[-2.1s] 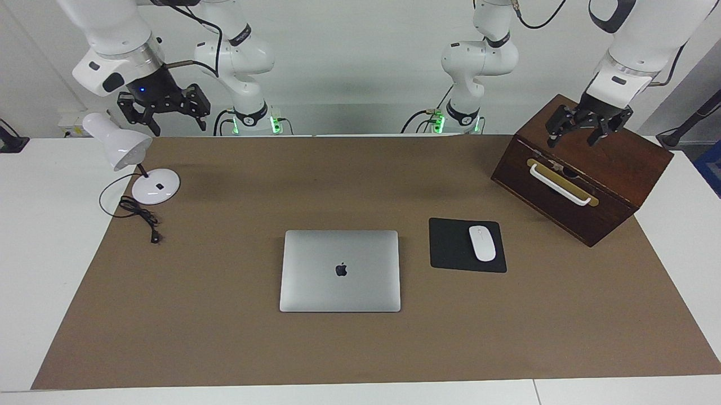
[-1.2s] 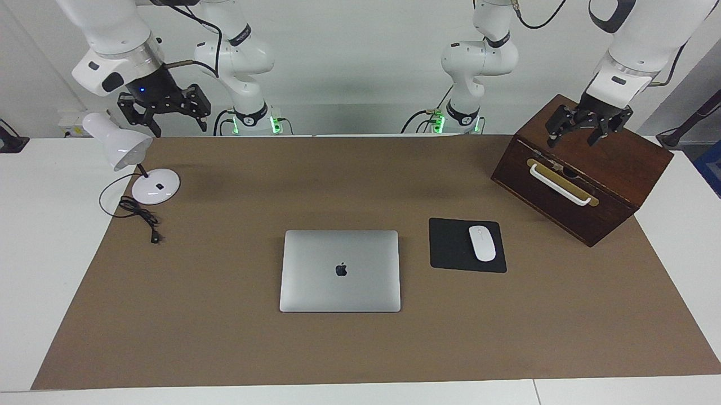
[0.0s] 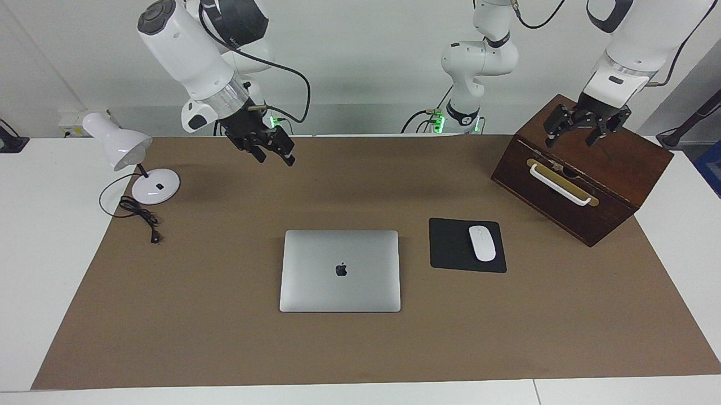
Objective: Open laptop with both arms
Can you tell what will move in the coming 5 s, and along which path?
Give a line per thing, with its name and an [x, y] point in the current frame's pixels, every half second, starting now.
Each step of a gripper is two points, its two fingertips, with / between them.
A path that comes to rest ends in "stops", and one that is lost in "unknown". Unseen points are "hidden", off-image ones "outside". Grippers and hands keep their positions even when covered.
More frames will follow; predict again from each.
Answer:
robot's left gripper: [551, 144]/[588, 142] [536, 149]/[569, 148] [520, 167]/[521, 167] [507, 189]/[507, 189] [457, 220]/[457, 220] [427, 222]/[428, 222] [407, 219]/[407, 219] [398, 224]/[399, 224] [392, 238]/[392, 238] [390, 242]/[391, 242] [390, 247]/[391, 247]
robot's right gripper: [263, 160]/[290, 163] [278, 166]/[300, 173] [296, 179]/[315, 187] [306, 191]/[324, 200] [305, 196]/[319, 207] [317, 207]/[327, 219] [321, 221]/[328, 232] [325, 226]/[332, 237] stops

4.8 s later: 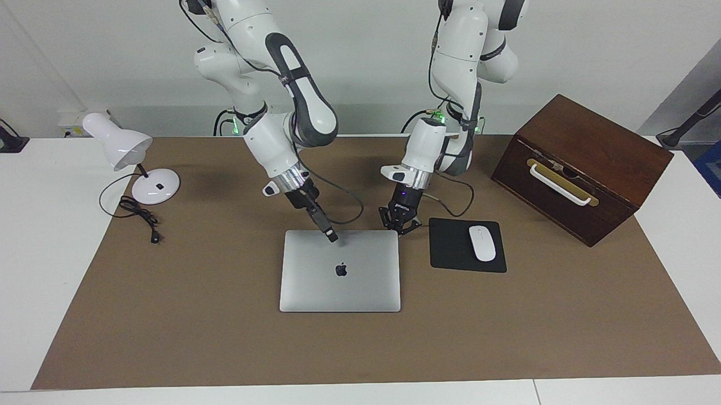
robot's right gripper: [326, 228]/[333, 239] [326, 228]/[333, 240] [327, 231]/[334, 242] [326, 235]/[333, 247] [327, 238]/[334, 249] [325, 243]/[331, 254] [324, 245]/[330, 256] [322, 249]/[327, 260] [319, 253]/[323, 263] [317, 258]/[321, 268] [317, 264]/[321, 273]

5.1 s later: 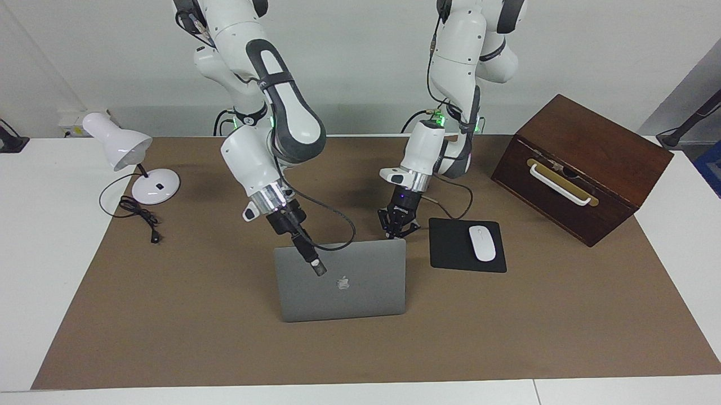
robot's right gripper: [317, 265]/[322, 274] [313, 270]/[318, 279] [308, 276]/[313, 286] [302, 281]/[307, 290] [302, 284]/[307, 293] [300, 291]/[306, 300] [298, 293]/[305, 303] [298, 294]/[304, 305] [298, 296]/[304, 306] [298, 296]/[304, 306] [305, 287]/[313, 296]

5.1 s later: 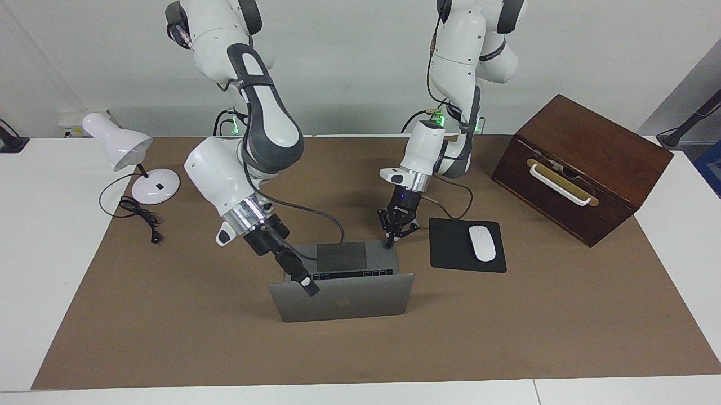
robot's left gripper: [389, 248]/[390, 248] [389, 248]/[390, 248] [389, 249]/[390, 249] [405, 249]/[405, 249] [458, 208]/[459, 208] [533, 164]/[551, 166] [568, 138]/[606, 138] [567, 128]/[605, 128] [558, 129]/[596, 129] [550, 141]/[587, 141] [551, 138]/[588, 138]
robot's right gripper: [306, 285]/[314, 293] [311, 274]/[322, 282] [313, 269]/[328, 275] [310, 265]/[330, 270] [295, 242]/[323, 243] [265, 215]/[298, 216] [240, 199]/[277, 197] [221, 186]/[259, 184] [219, 184]/[257, 182] [210, 180]/[248, 179] [209, 176]/[247, 175]

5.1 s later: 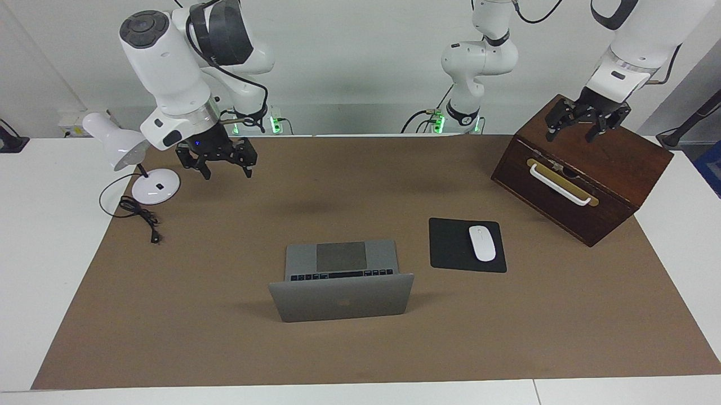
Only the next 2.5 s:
robot's right gripper: [208, 176]/[246, 175] [202, 178]/[241, 175] [199, 178]/[238, 175] [188, 177]/[227, 176] [168, 162]/[208, 161] [165, 157]/[206, 157]

